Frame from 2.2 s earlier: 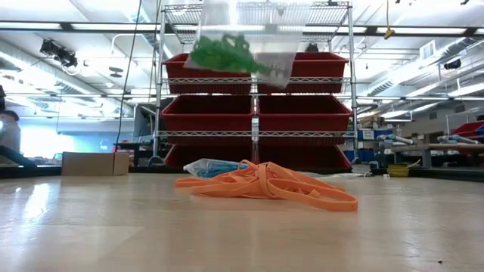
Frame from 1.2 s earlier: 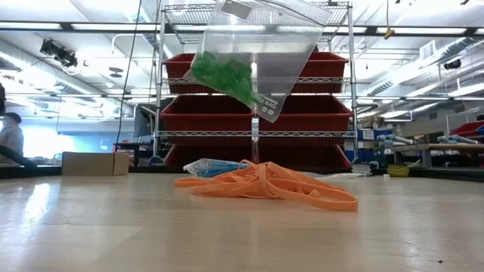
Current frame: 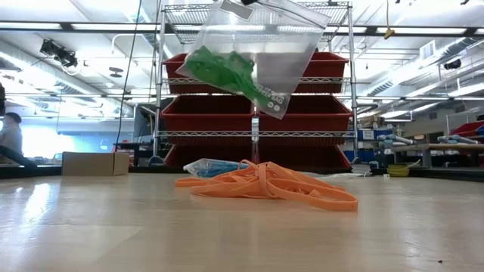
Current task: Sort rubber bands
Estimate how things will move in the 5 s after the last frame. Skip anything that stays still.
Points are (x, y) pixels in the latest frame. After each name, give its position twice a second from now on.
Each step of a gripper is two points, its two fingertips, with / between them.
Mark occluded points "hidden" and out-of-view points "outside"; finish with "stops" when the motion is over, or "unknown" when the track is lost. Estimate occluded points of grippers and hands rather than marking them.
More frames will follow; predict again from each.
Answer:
zipper bag with green rubber bands: (256, 51) (249, 60) (244, 63) (253, 65) (262, 68) (265, 81) (257, 110) (249, 139) (246, 159) (251, 164) (253, 166)
robot's left gripper: outside (234, 2)/(234, 2) (231, 6)/(231, 6) (231, 6)/(231, 6) (233, 14)/(233, 14) (259, 41)/(259, 41) (250, 91)/(250, 91) (229, 130)/(231, 128) (206, 134)/(214, 137) (220, 70)/(226, 65) (228, 63)/(227, 47)
robot's right gripper: (244, 1)/(244, 1) (268, 20)/(268, 20) (310, 44)/(310, 44) (328, 49)/(328, 49) (348, 23)/(343, 27) (392, 37)/(386, 38) (420, 64)/(416, 64) (406, 59)/(403, 60) (383, 78)/(386, 78) (360, 111)/(366, 108) (314, 129)/(319, 128)

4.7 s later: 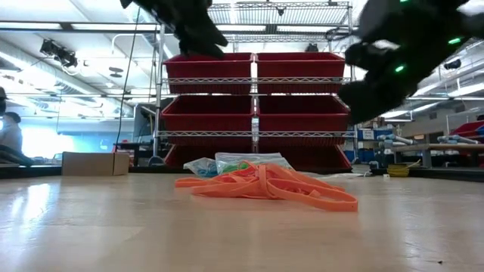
zipper bag with green rubber bands: (253, 166) (253, 166) (253, 166) (254, 166) (256, 166) (262, 167) (269, 167) stops
empty clear zipper bag: (321, 176) (321, 176) (321, 176) (321, 175) (321, 173) (329, 121) (336, 70) (316, 33) (306, 31) (308, 31) (313, 38)
robot's left gripper: (225, 56)/(228, 44) (221, 56)/(218, 34) (205, 14)/outside (202, 14)/outside (203, 16)/outside (204, 18)/outside (206, 3)/outside (217, 4)/outside (250, 24)/outside (261, 33)/outside (272, 23)/(274, 9)
robot's right gripper: (346, 123)/(352, 119) (309, 135)/(314, 133) (300, 153)/(306, 154) (292, 175)/(304, 175) (299, 176)/(300, 176) (342, 132)/(342, 132) (336, 76)/(336, 76) (306, 29)/(306, 29) (297, 22)/(297, 22) stops

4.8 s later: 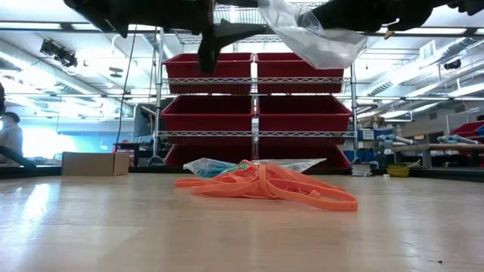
empty clear zipper bag: (312, 36) (315, 41) (304, 32) (263, 60) (222, 88) (219, 80) (215, 72) (212, 64) (252, 87) stops
robot's left gripper: (265, 26)/(268, 2) (285, 22)/(286, 16) (282, 19)/(282, 19) (236, 53)/(236, 53) (224, 48)/(224, 48) (213, 45)/(213, 45) (211, 43)/(211, 43) (237, 34)/(234, 27) outside outside (221, 15)/(192, 5)
robot's right gripper: (298, 21)/(298, 21) (298, 19)/(298, 19) (297, 25)/(296, 25) (300, 9)/(297, 8) (249, 9)/(243, 3) (231, 45)/(221, 37) (231, 52)/(231, 52) (243, 32)/(243, 32) (259, 18)/(259, 18) (260, 18)/(260, 18) (260, 14)/(260, 14)

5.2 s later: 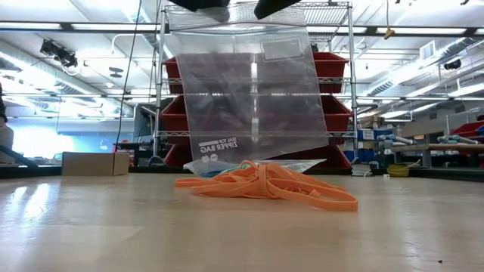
empty clear zipper bag: (250, 85) (253, 92) (253, 99) (255, 101) (256, 101) (259, 107) (259, 107) (258, 107) (255, 103) (249, 100) (246, 102)
robot's left gripper: (225, 17)/(196, 6) (218, 42)/(184, 32) (212, 40)/(176, 31) (220, 35)/(185, 28) (222, 38)/(187, 31) (223, 52)/(188, 46) (222, 52)/(188, 46) (223, 52)/(188, 46) (229, 47)/(195, 41) (235, 45)/(204, 41) (213, 92)/(183, 92)
robot's right gripper: (260, 14)/(260, 14) (258, 16)/(258, 16) (253, 28)/(253, 28) (253, 28)/(253, 28) outside/(264, 2) (302, 41)/(284, 43) (325, 67)/(310, 76) (302, 76)/(290, 85) (291, 79)/(291, 79) (278, 68)/(278, 68) (273, 65)/(273, 65)

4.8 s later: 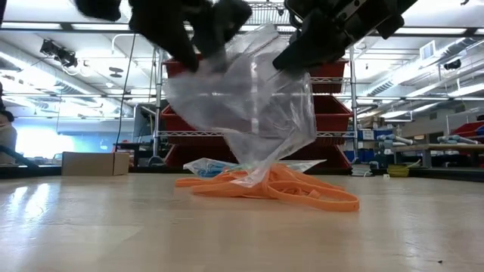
empty clear zipper bag: (247, 100) (245, 104) (269, 78) (283, 62) (290, 52) (267, 58) (241, 70) (225, 70) (212, 67) (198, 65) (218, 64)
robot's left gripper: (224, 70)/(196, 69) (209, 97)/(180, 97) (221, 90)/(203, 93) (242, 41)/(234, 41) (246, 48)/(245, 48) (231, 47)/(231, 47) (203, 60)/(203, 60) (204, 42)/(204, 42) (197, 40)/(196, 40) (201, 19)/(201, 18) (195, 20)/(195, 20)
robot's right gripper: (274, 66)/(274, 66) (271, 65)/(271, 65) (269, 30)/(269, 30) outside outside outside outside outside (246, 8)/(245, 21) (245, 25)/(245, 29) (249, 6)/(249, 14)

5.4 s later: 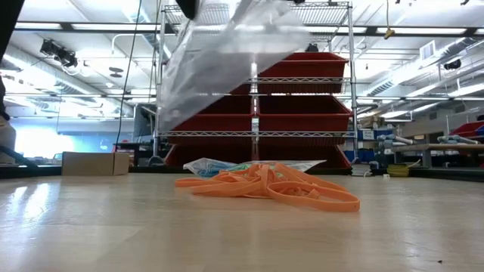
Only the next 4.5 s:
empty clear zipper bag: (223, 53) (223, 57) (226, 59) (220, 63) (208, 60) (214, 65) (219, 60) (248, 72) (247, 70) (263, 79)
robot's left gripper: (191, 17)/(190, 17) (186, 22)/(186, 22) (187, 22)/(187, 22) (203, 31)/(203, 31) (205, 29)/(204, 29) (216, 26)/(216, 26) (222, 15)/(221, 15) (216, 19)/(216, 19) (227, 17)/(222, 17) (248, 5)/(229, 3)
robot's right gripper: outside outside outside outside outside outside (249, 1)/(245, 12) (259, 20)/(258, 20) (257, 22)/(257, 22) (270, 42)/(270, 42)

